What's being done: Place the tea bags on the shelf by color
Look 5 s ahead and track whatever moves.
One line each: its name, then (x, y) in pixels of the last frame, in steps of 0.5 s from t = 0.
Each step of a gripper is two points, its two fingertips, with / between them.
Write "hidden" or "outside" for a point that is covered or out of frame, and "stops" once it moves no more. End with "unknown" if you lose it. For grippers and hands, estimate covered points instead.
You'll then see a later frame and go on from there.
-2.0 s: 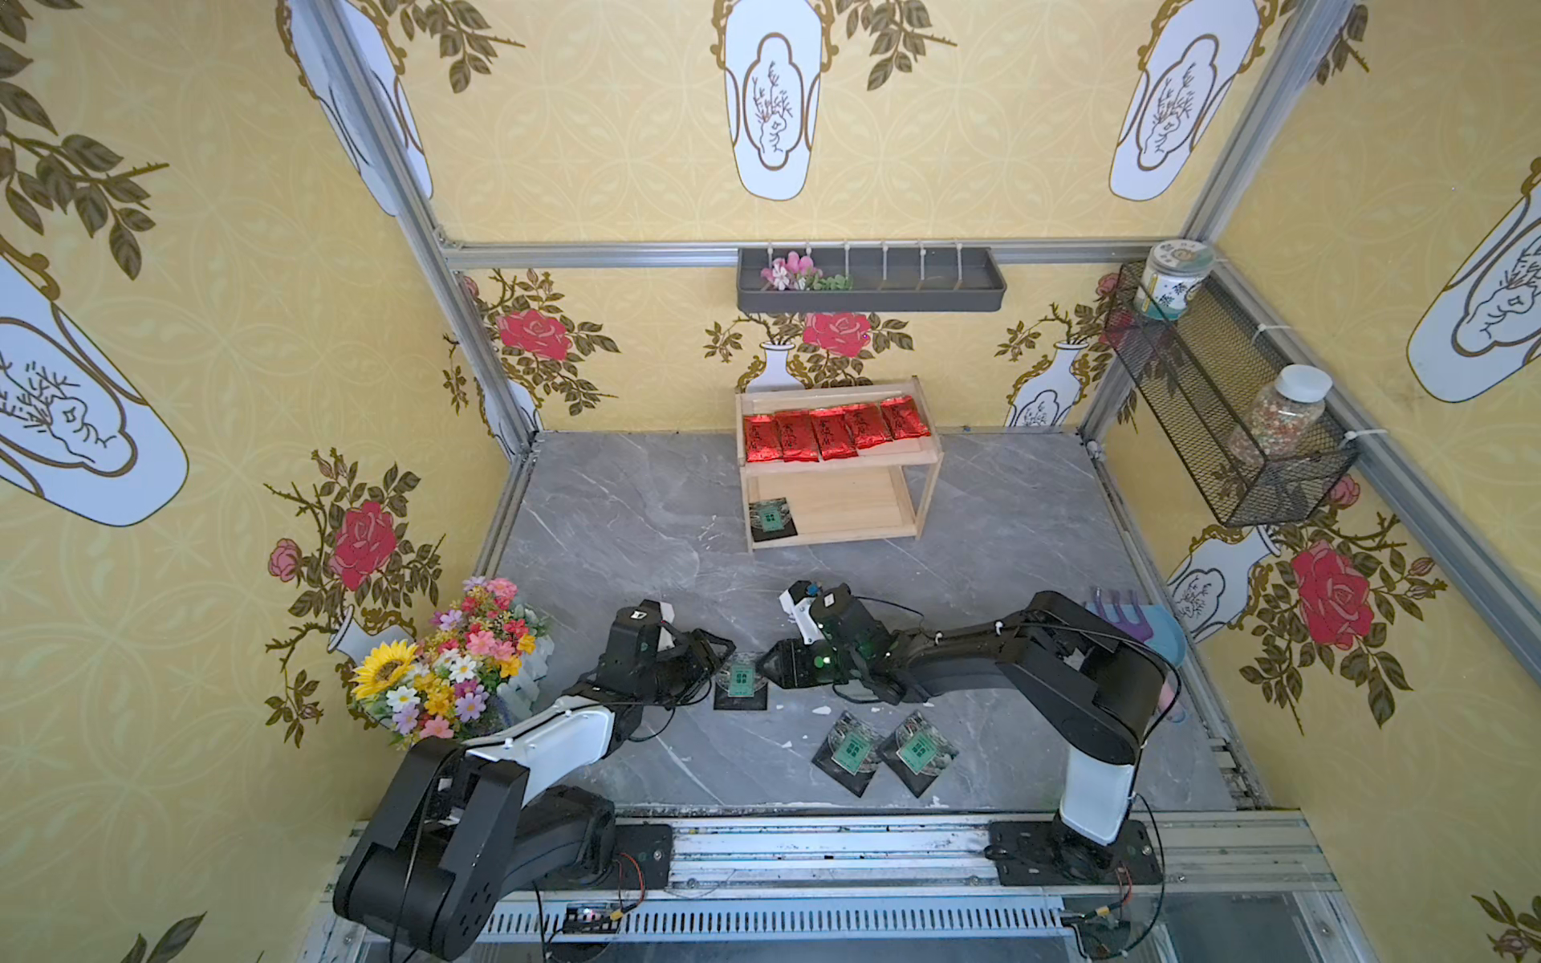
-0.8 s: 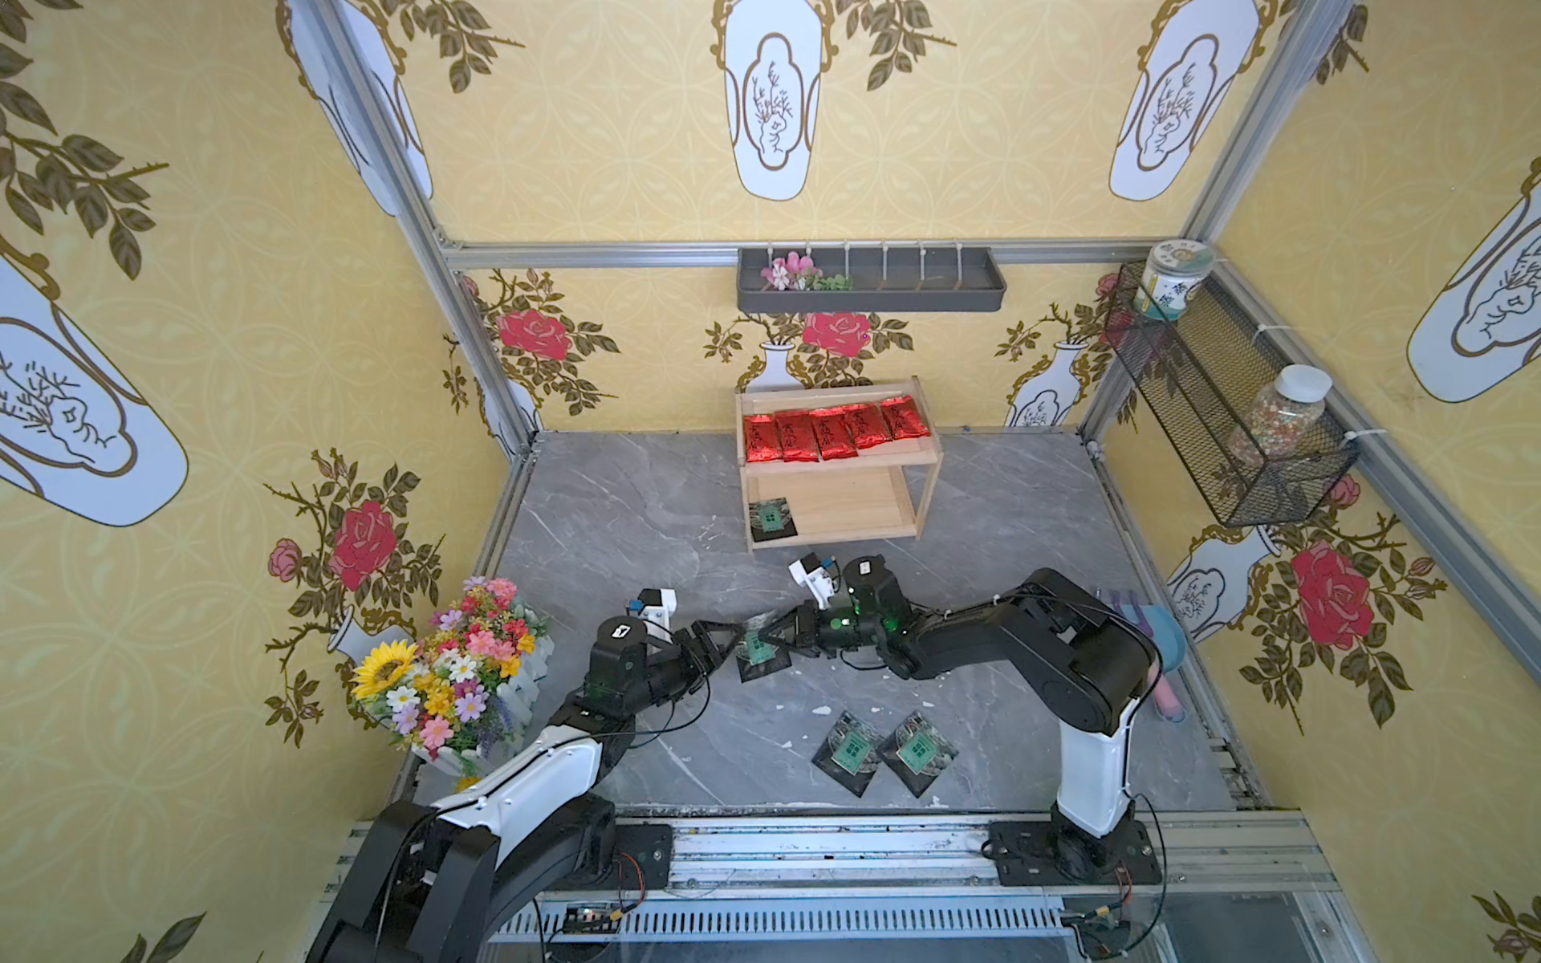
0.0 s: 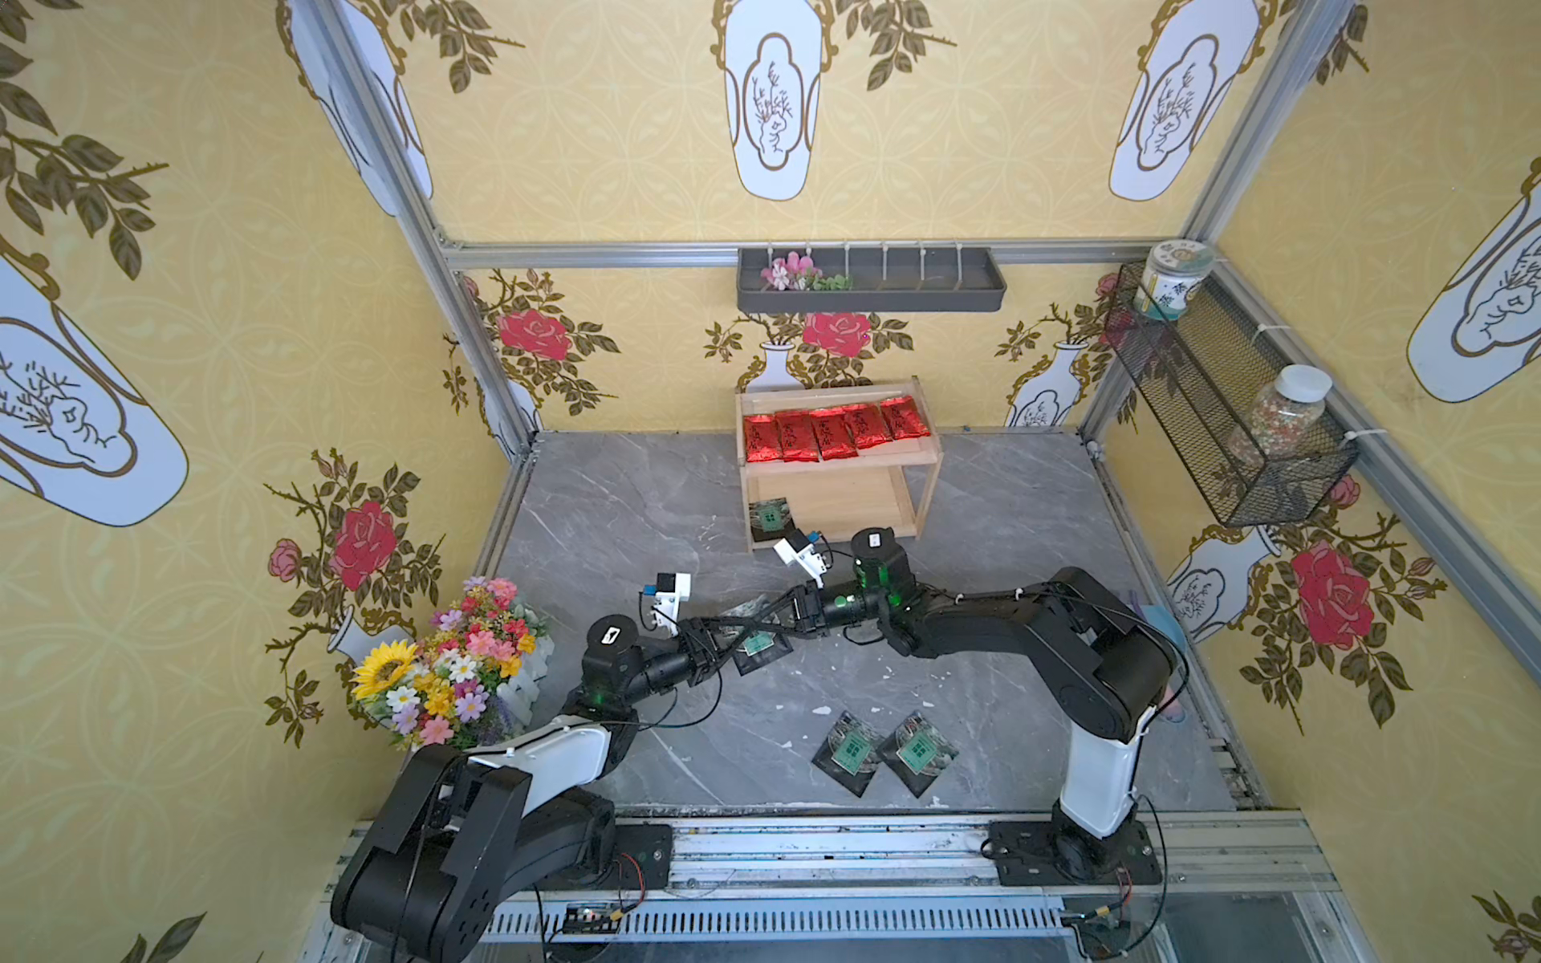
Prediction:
green tea bag: (756, 636) (754, 633) (749, 597) (759, 587) (769, 577) (797, 544) (811, 518) stops
robot's left gripper: (749, 626)/(753, 623) (747, 622)/(748, 621) (744, 595)/(745, 593) (741, 584)/(741, 583) (737, 585)/(739, 578) (730, 578)/(739, 570) (727, 581)/(740, 571) stops
robot's right gripper: (753, 625)/(754, 626) (757, 618)/(762, 622) (757, 607)/(759, 621) (761, 597)/(761, 604) (766, 593)/(766, 593) (811, 550)/(811, 550) (820, 526)/(820, 526) (817, 515)/(818, 516) stops

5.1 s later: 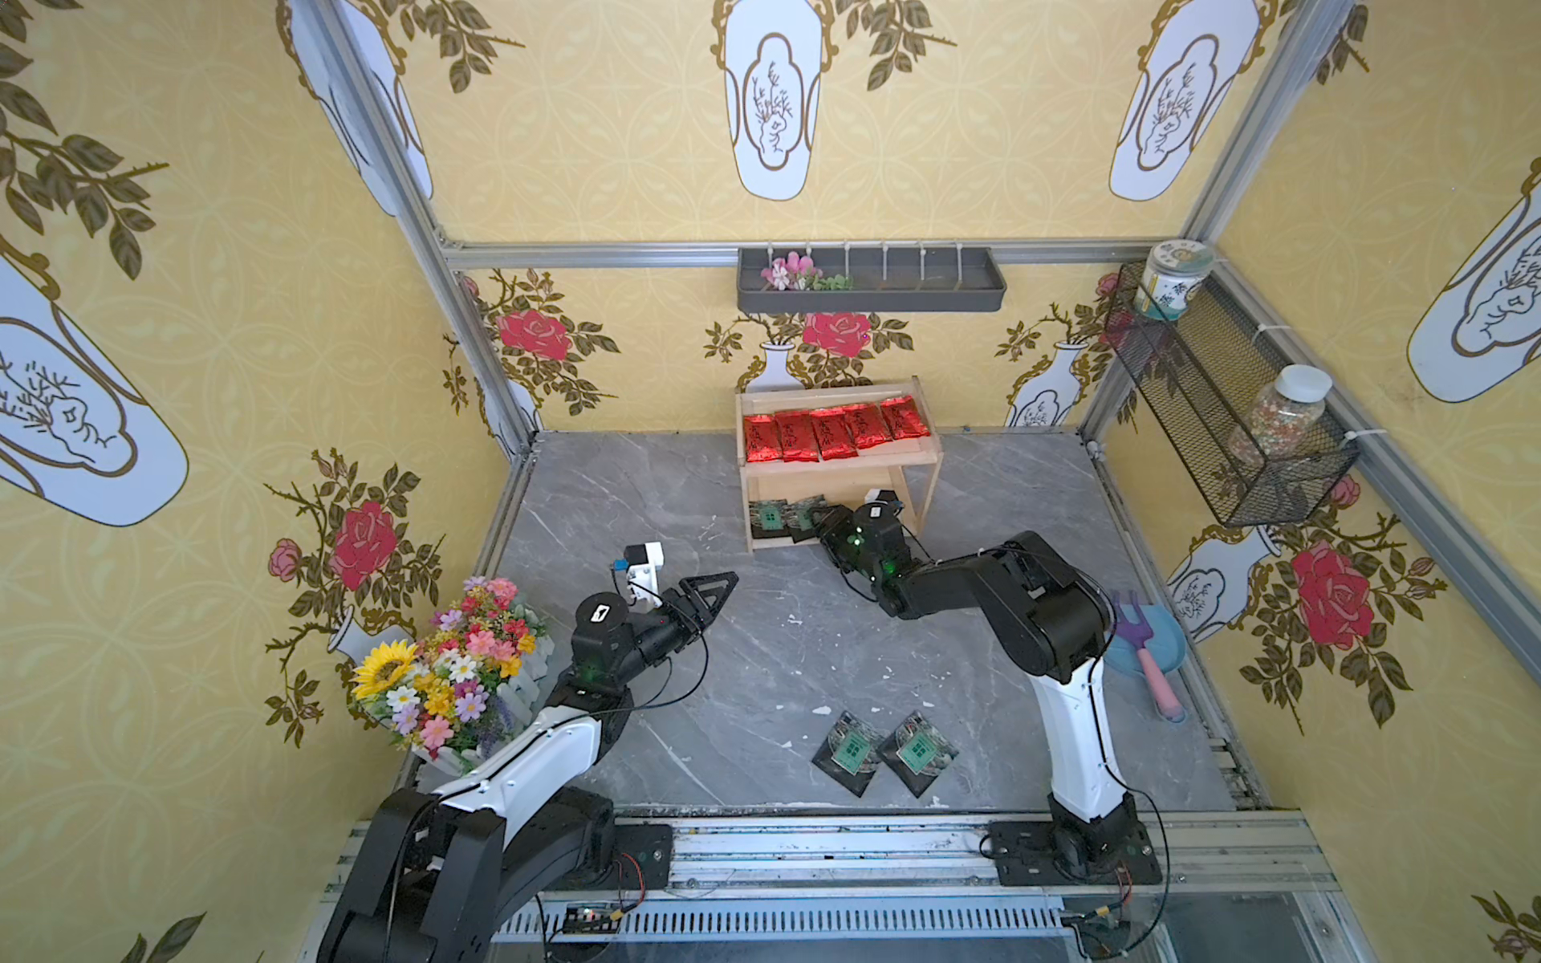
green tea bag: (850, 754) (850, 754) (850, 754) (850, 754) (850, 754) (850, 754) (850, 754) (846, 762) (815, 728) (787, 685) (782, 673)
robot's left gripper: (720, 587)/(734, 577) (720, 586)/(734, 576) (718, 585)/(732, 575) (716, 584)/(730, 575) (713, 586)/(729, 576) (728, 617)/(745, 608) (729, 621)/(747, 611) (728, 622)/(748, 611) (725, 621)/(746, 610) (724, 646)/(746, 633) (737, 661)/(758, 648)
robot's right gripper: (810, 511)/(821, 527) (805, 514)/(816, 530) (799, 513)/(816, 535) (800, 533)/(822, 554) (789, 563)/(818, 573) (794, 695)/(830, 675) (826, 749)/(864, 726) (828, 775)/(861, 758) (797, 732)/(825, 713) (767, 693)/(788, 670) (782, 679)/(803, 669)

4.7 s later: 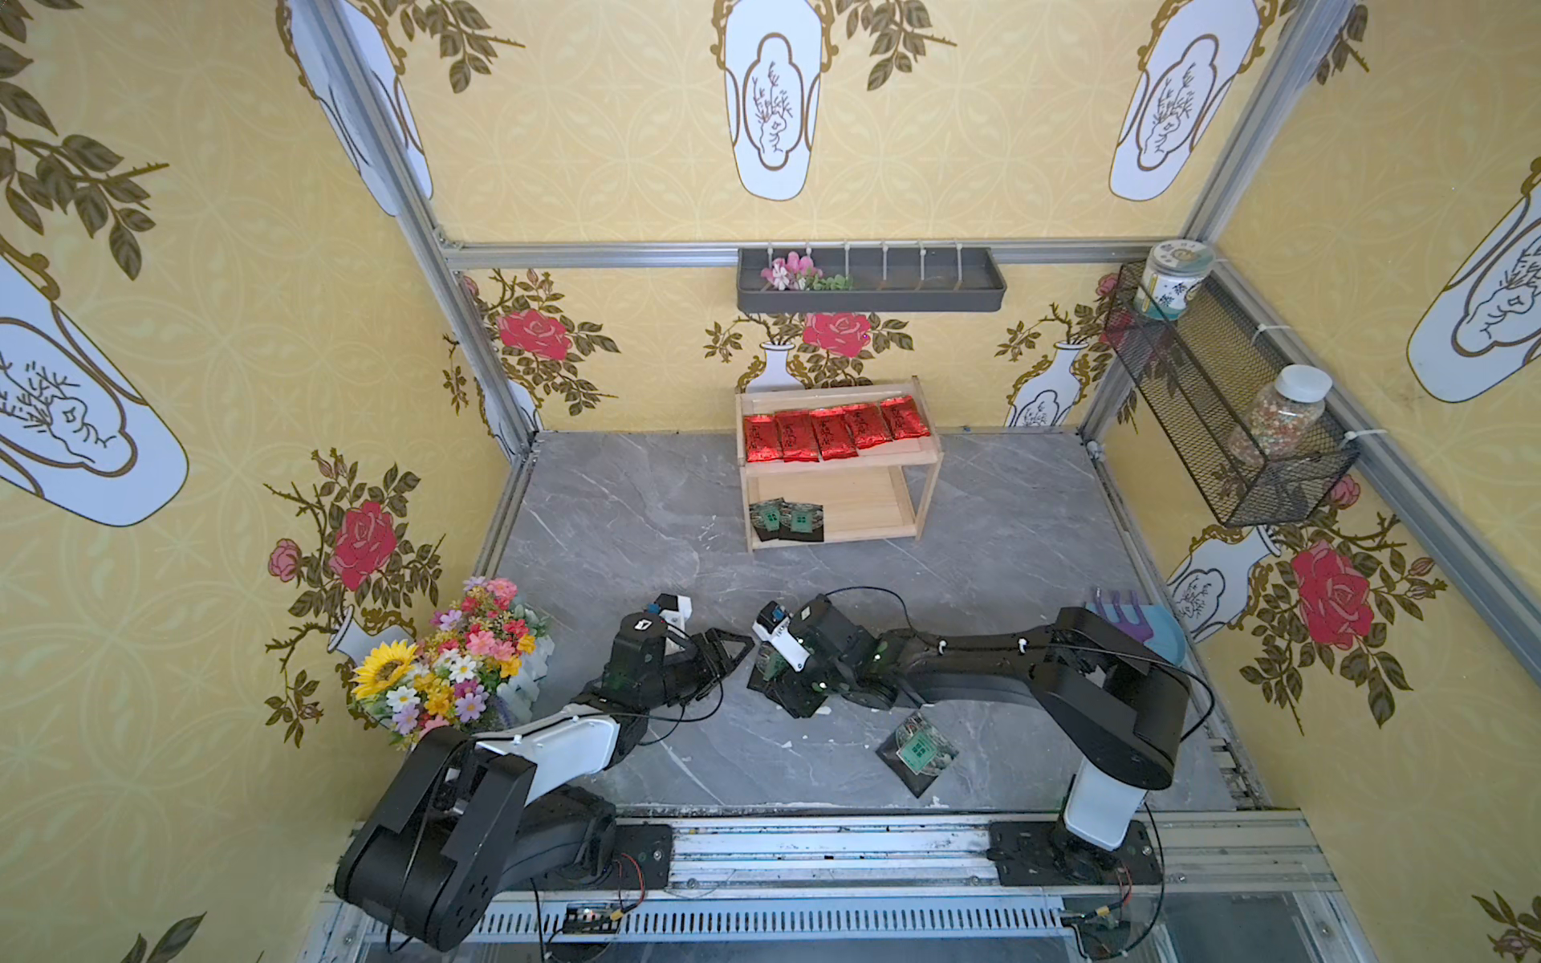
green tea bag: (783, 677) (781, 670) (781, 662) (783, 659) (783, 660) (782, 660) (781, 660) (780, 660) (780, 658) (783, 645) (785, 628)
robot's left gripper: (730, 656)/(751, 643) (743, 667)/(764, 655) (760, 677)/(780, 667) (760, 657)/(780, 648) (764, 653)/(784, 644) (764, 659)/(783, 650) (762, 665)/(781, 656) (760, 667)/(780, 658) (762, 668)/(780, 659) (761, 661)/(780, 652) (746, 629)/(762, 616)
robot's right gripper: (767, 693)/(787, 670) (791, 680)/(812, 677) (789, 663)/(807, 665) (795, 649)/(812, 652) (794, 647)/(811, 650) (796, 649)/(813, 653) (791, 651)/(804, 656) (803, 634)/(815, 641) (784, 654)/(796, 660) (783, 656)/(785, 658) (791, 624)/(792, 625)

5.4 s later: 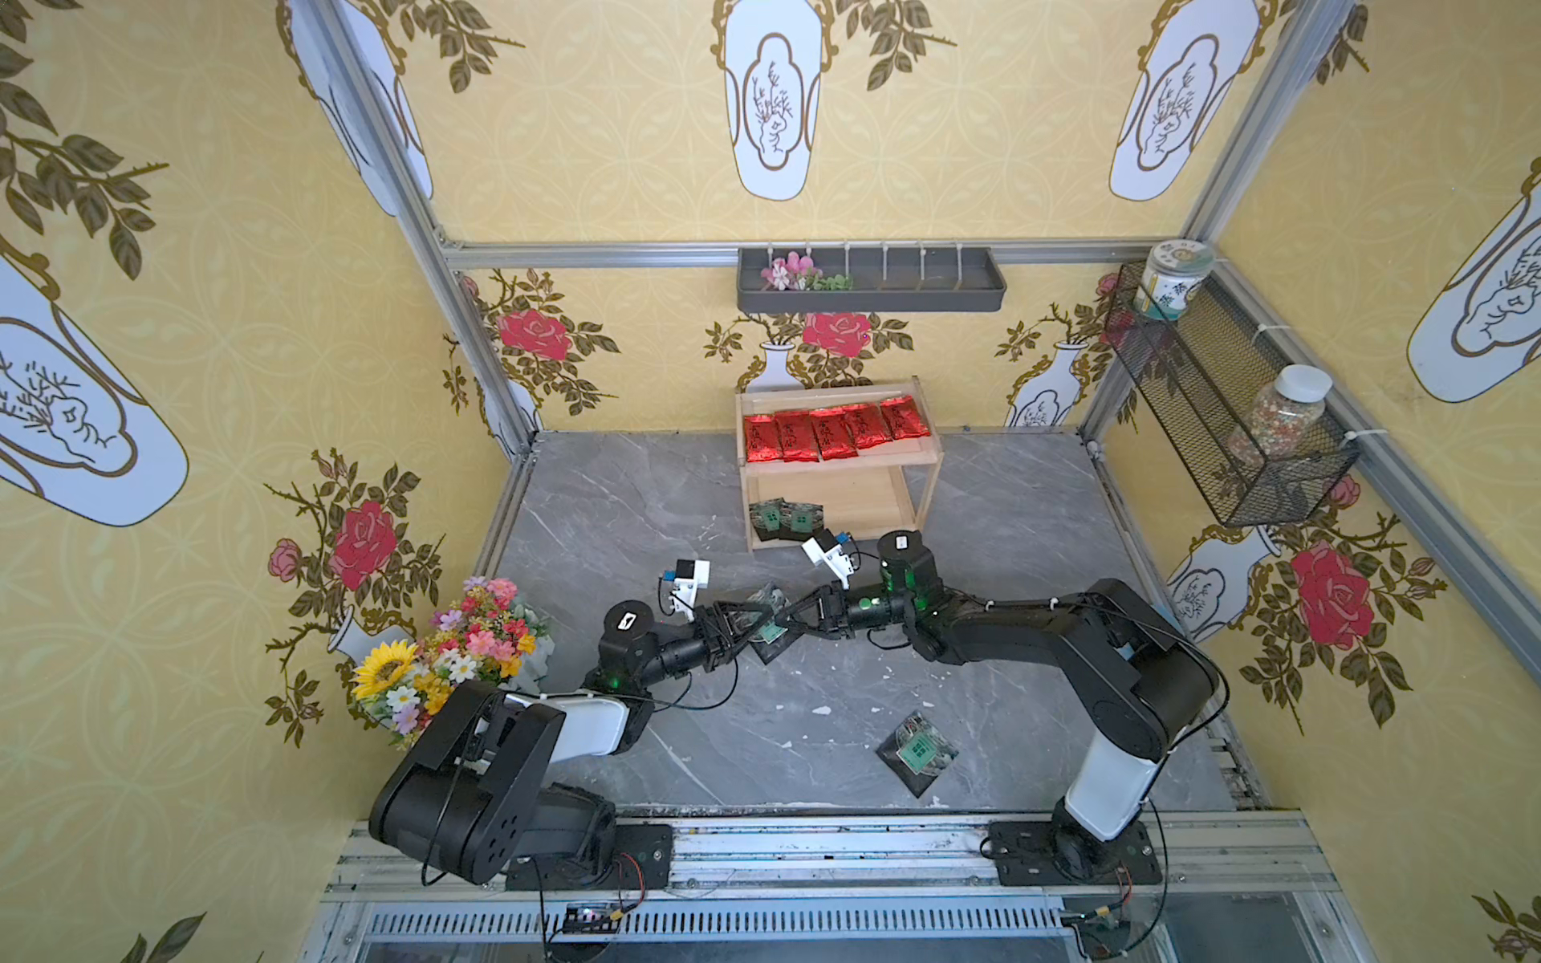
green tea bag: (768, 624) (770, 622) (774, 604) (774, 598) (773, 597) (775, 597) (797, 575) (826, 534) (835, 518) stops
robot's left gripper: (764, 617)/(770, 611) (763, 615)/(764, 614) (768, 599)/(769, 597) (769, 593)/(770, 592) (767, 593)/(768, 591) (768, 594)/(769, 592) (762, 591)/(765, 584) (753, 589)/(760, 582) stops
robot's right gripper: (777, 621)/(778, 622) (779, 619)/(784, 622) (787, 617)/(792, 632) (789, 600)/(789, 608) (784, 607)/(784, 612) (786, 609)/(786, 611) (807, 587)/(807, 588) (832, 545)/(833, 546) (838, 525)/(838, 526) stops

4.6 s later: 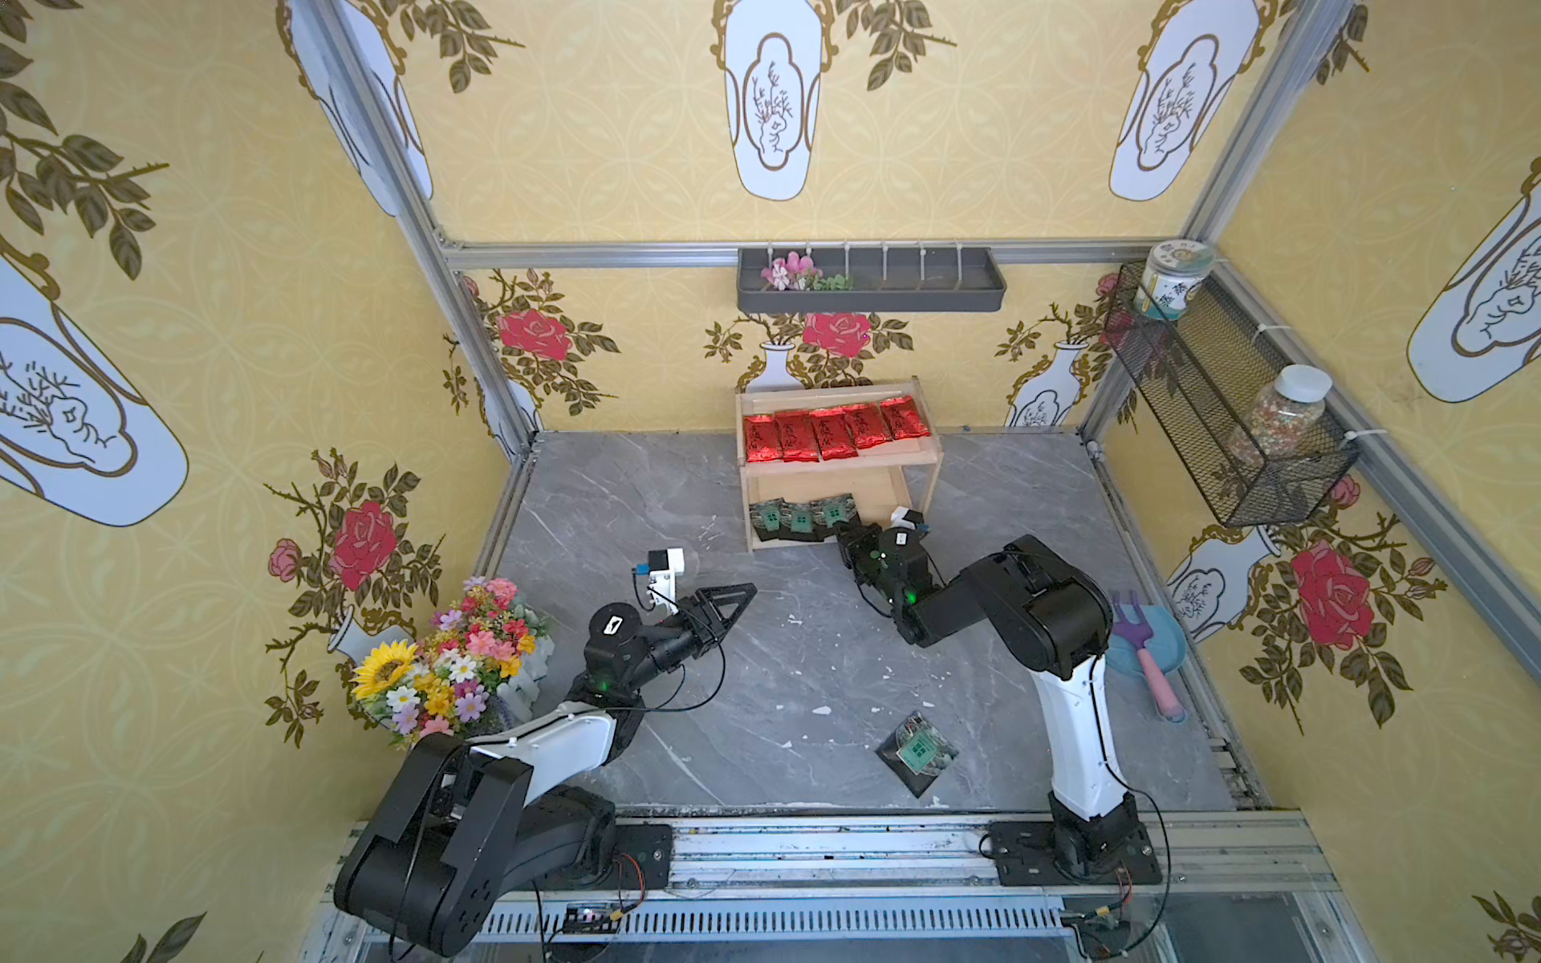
green tea bag: (915, 754) (915, 754) (915, 754) (915, 754) (915, 754) (915, 754) (915, 754) (915, 754) (901, 740) (842, 687) (825, 674)
robot's left gripper: (744, 595)/(753, 588) (742, 594)/(751, 587) (740, 594)/(749, 586) (739, 593)/(748, 586) (739, 593)/(747, 585) (739, 593)/(748, 586) (776, 625)/(794, 619) (783, 628)/(802, 622) (779, 630)/(799, 624) (772, 634)/(792, 628) (784, 644)/(803, 638)
robot's right gripper: (838, 523)/(838, 524) (840, 521)/(841, 523) (838, 514)/(841, 524) (831, 500)/(839, 522) (827, 509)/(840, 533) (823, 526)/(841, 548) (858, 655)/(892, 657) (898, 745)/(941, 744) (886, 744)/(922, 746) (822, 689)/(848, 677) (822, 663)/(844, 654)

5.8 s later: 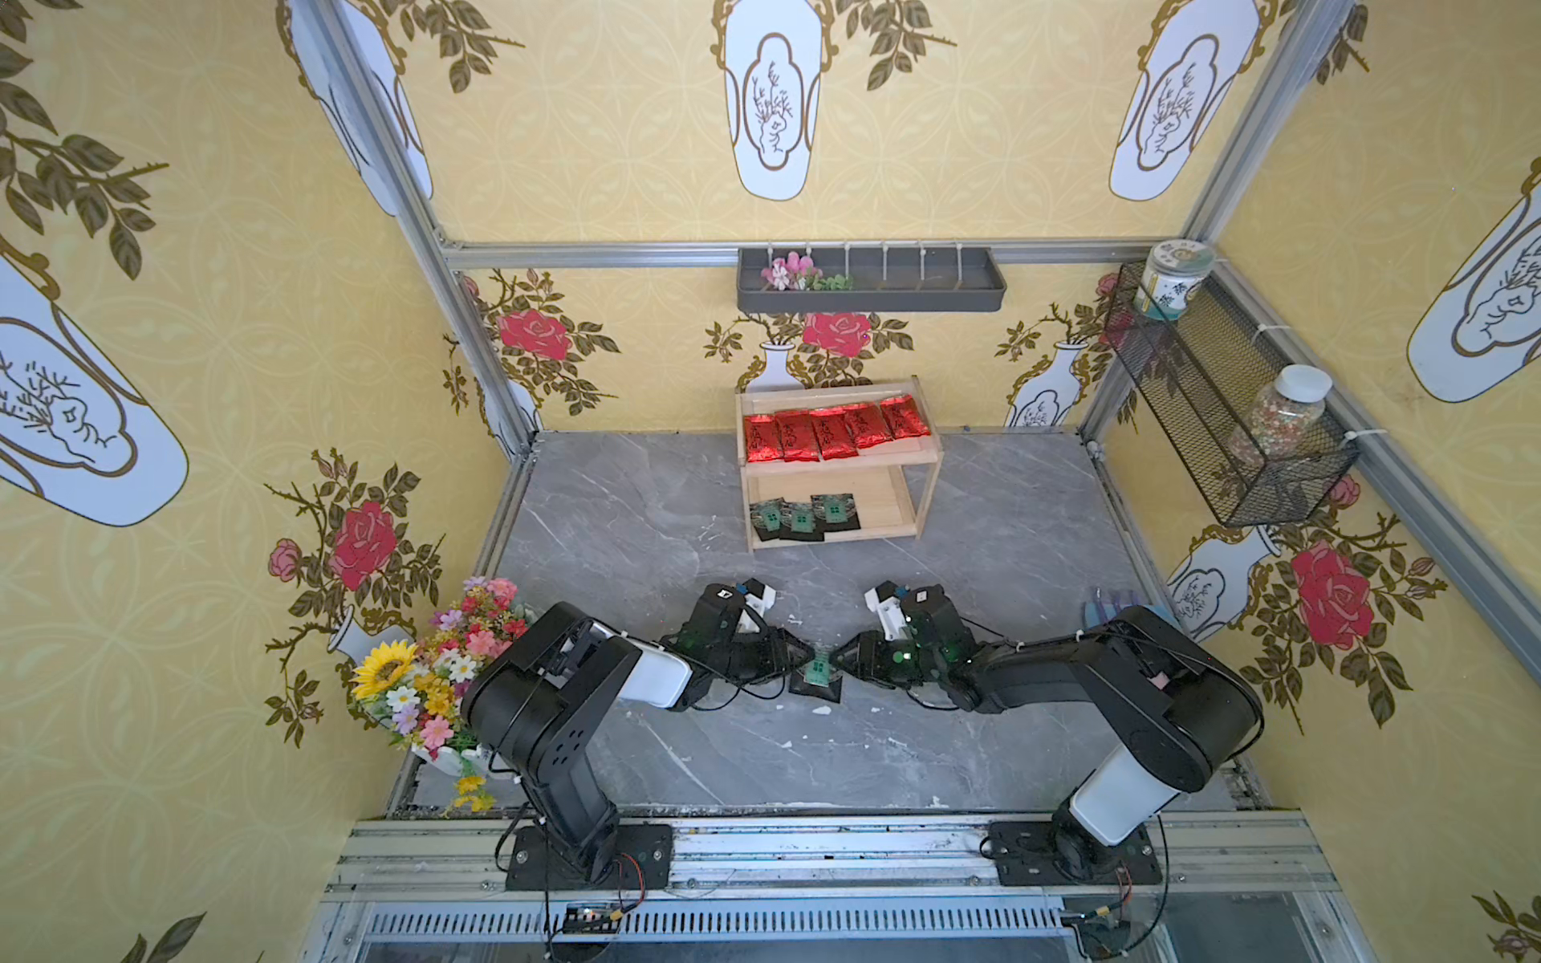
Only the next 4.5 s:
green tea bag: (819, 674) (816, 669) (809, 633) (803, 596) (801, 586) (804, 583) (835, 556) (865, 529) (877, 513) (881, 501)
robot's left gripper: (797, 657)/(812, 653) (803, 660)/(806, 660) (794, 628)/(795, 628) (785, 596)/(786, 595) (786, 585)/(786, 584) (787, 581)/(787, 581) (782, 583)/(785, 574) (771, 583)/(778, 576) (761, 585)/(770, 578) (756, 583)/(764, 576)
robot's right gripper: (831, 660)/(844, 664) (831, 649)/(843, 654) (841, 626)/(851, 639) (837, 604)/(838, 622) (819, 597)/(819, 615) (812, 593)/(811, 598) (839, 572)/(838, 572) (876, 542)/(876, 542) (885, 514)/(885, 514) (888, 510)/(888, 511)

